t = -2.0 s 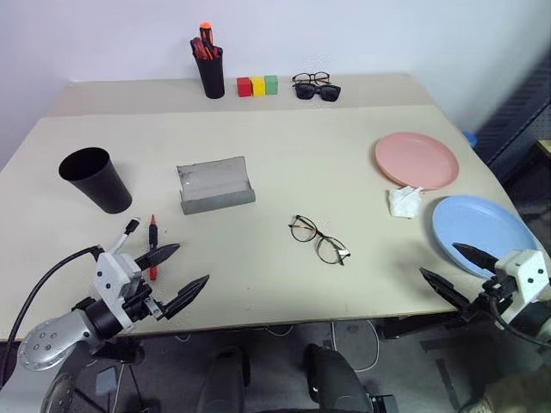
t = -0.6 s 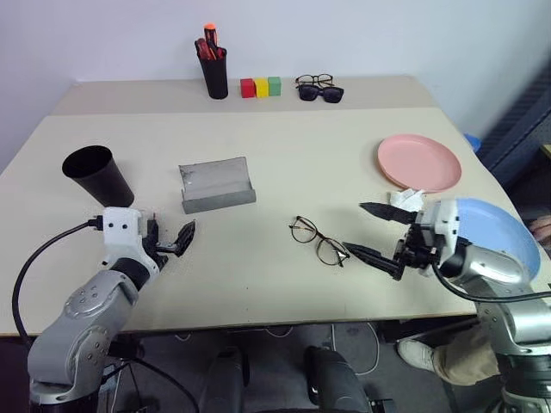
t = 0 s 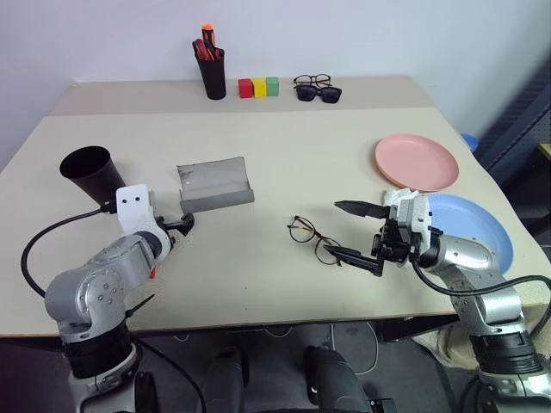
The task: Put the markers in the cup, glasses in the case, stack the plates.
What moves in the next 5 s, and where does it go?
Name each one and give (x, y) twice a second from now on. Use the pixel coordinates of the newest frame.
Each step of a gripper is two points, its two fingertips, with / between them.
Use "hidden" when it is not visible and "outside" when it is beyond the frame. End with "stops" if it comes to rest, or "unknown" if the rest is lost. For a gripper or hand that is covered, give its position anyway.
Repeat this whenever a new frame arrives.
red and black marker: (153, 247) (145, 248) (144, 248) (156, 231) (135, 162) (77, 102) (70, 117) (68, 129) hidden (74, 169) (74, 169)
white marker with black cap: hidden hidden (117, 244) (117, 244) hidden (117, 244) (117, 244) (117, 244) hidden (105, 248) (105, 248)
left gripper: (148, 215)/(190, 216) (131, 219)/(173, 218) (129, 227)/(163, 226) (151, 216)/(160, 215) (130, 147)/(138, 147) (68, 88)/(76, 88) (59, 102)/(67, 101) (57, 117)/(73, 115) (64, 141)/(110, 141) (98, 198)/(138, 211) (98, 218)/(135, 230)
right gripper: (333, 203)/(323, 246) (325, 204)/(315, 248) (321, 203)/(311, 246) (320, 199)/(310, 242) (314, 191)/(303, 232) (306, 186)/(294, 225) (305, 182)/(292, 223) (302, 182)/(289, 222) (298, 184)/(286, 226) (288, 192)/(280, 236) (279, 194)/(273, 240)

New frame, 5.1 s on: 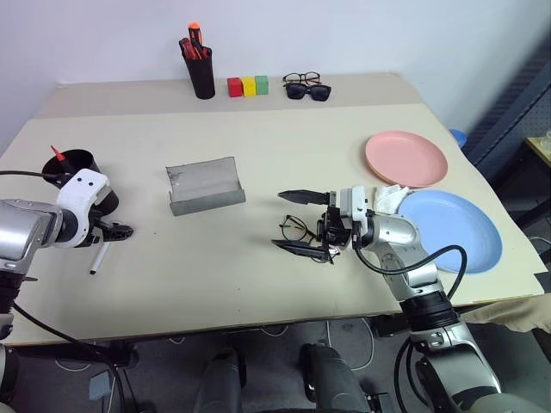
red and black marker: (74, 169) (79, 166) (85, 163) hidden hidden hidden (90, 163) stops
white marker with black cap: (105, 248) (124, 216) (148, 176) (94, 136) (53, 131) hidden (103, 180) hidden (103, 180) stops
grey glasses case: (215, 185) (215, 185) (215, 185) (215, 185) (215, 185) (215, 185) (215, 185) (215, 184) (220, 194) (238, 220) (252, 219)
left gripper: (96, 220)/(133, 231) (121, 194)/(143, 202) (152, 157)/(159, 160) (87, 113)/(94, 114) (40, 114)/(55, 113) (97, 141)/(131, 144) (187, 156)/(207, 175) (204, 179)/(215, 194) (218, 208)/(223, 216) (232, 239)/(237, 248) (245, 239)/(250, 248)
right gripper: (277, 194)/(271, 241) (280, 192)/(272, 237) (282, 190)/(273, 234) (279, 184)/(269, 227) (279, 181)/(267, 223) (286, 188)/(275, 229) (313, 204)/(300, 243) (344, 210)/(326, 247) (352, 208)/(331, 245) stops

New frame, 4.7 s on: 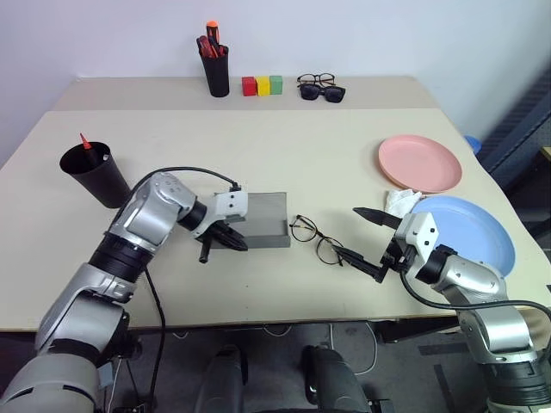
grey glasses case: (251, 220) (252, 218) (259, 216) (268, 215) (270, 214) (270, 214) (270, 214) (270, 214) (270, 214) (270, 214) (259, 217)
round thin-framed glasses: (319, 240) (322, 239) (326, 239) (329, 239) (330, 239) (330, 239) (330, 239) (329, 238) (328, 238) (325, 239) (305, 225)
left gripper: (244, 240)/(248, 250) (246, 238)/(251, 247) (254, 236)/(259, 245) (261, 234)/(267, 243) (265, 226)/(269, 249) (258, 214)/(260, 248) (237, 222)/(230, 260) (229, 236)/(217, 278) (229, 238)/(218, 281) (230, 242)/(218, 284) (218, 243)/(209, 285)
right gripper: (352, 209)/(332, 246) (352, 209)/(331, 245) (352, 214)/(332, 249) (371, 231)/(350, 266) (385, 236)/(363, 271) (366, 229)/(348, 262) (346, 230)/(333, 261) (335, 231)/(325, 261) (330, 228)/(321, 259) (325, 231)/(315, 262) (307, 221)/(300, 243)

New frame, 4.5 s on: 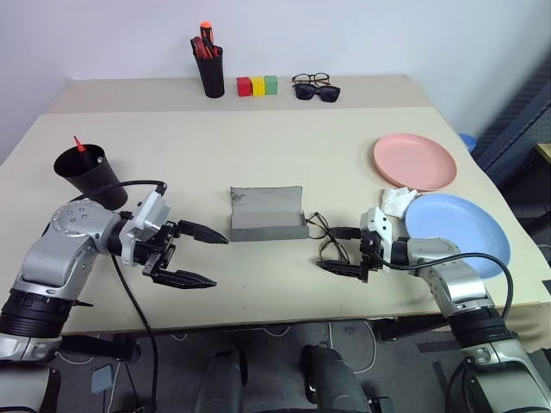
grey glasses case: (270, 214) (259, 217) (248, 220) (238, 223) (238, 223) (238, 223) (238, 223) (238, 223) (237, 230) (234, 238) (232, 241)
round thin-framed glasses: (325, 239) (305, 225) (285, 210) (263, 197) (244, 216) (242, 220) (243, 219) (243, 219) hidden hidden hidden
left gripper: (230, 242)/(218, 284) (218, 243)/(209, 285) (206, 244)/(199, 285) (195, 246)/(190, 287) (187, 248)/(184, 290) (204, 192)/(210, 229) (231, 164)/(235, 181) (248, 178)/(250, 183) (239, 200)/(241, 206) (245, 200)/(247, 205) (283, 202)/(280, 228)
right gripper: (325, 231)/(315, 262) (307, 221)/(300, 243) (289, 211)/(285, 224) (267, 201)/(266, 207) (252, 207)/(246, 219) (299, 211)/(282, 234) (356, 243)/(334, 276) (374, 263)/(352, 301) (370, 256)/(348, 296) (401, 232)/(372, 260) (429, 226)/(396, 242)

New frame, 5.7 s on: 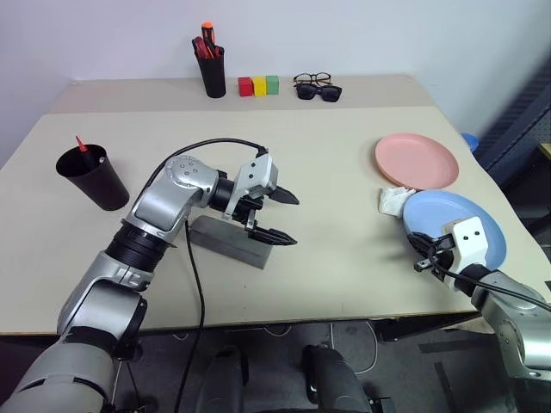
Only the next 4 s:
blue plate: (455, 232) (461, 163) (423, 143) (417, 157) stops
crumpled white tissue: (396, 201) (396, 201) (396, 201) (396, 201) (397, 200) (398, 198) (422, 132) (421, 171) (426, 172)
left gripper: (300, 203)/(298, 243) (304, 201)/(303, 241) (285, 203)/(292, 241) (285, 201)/(294, 238) (282, 196)/(293, 232) (276, 198)/(288, 233) (274, 201)/(289, 234) (258, 195)/(280, 225) (210, 192)/(240, 213)
right gripper: (414, 233)/(408, 237) (415, 175)/(409, 179) (389, 154)/(383, 159) (412, 137)/(385, 155) (405, 174)/(379, 184) (395, 193)/(387, 194) (422, 128)/(413, 131) (427, 126)/(394, 132) (413, 192)/(382, 215)

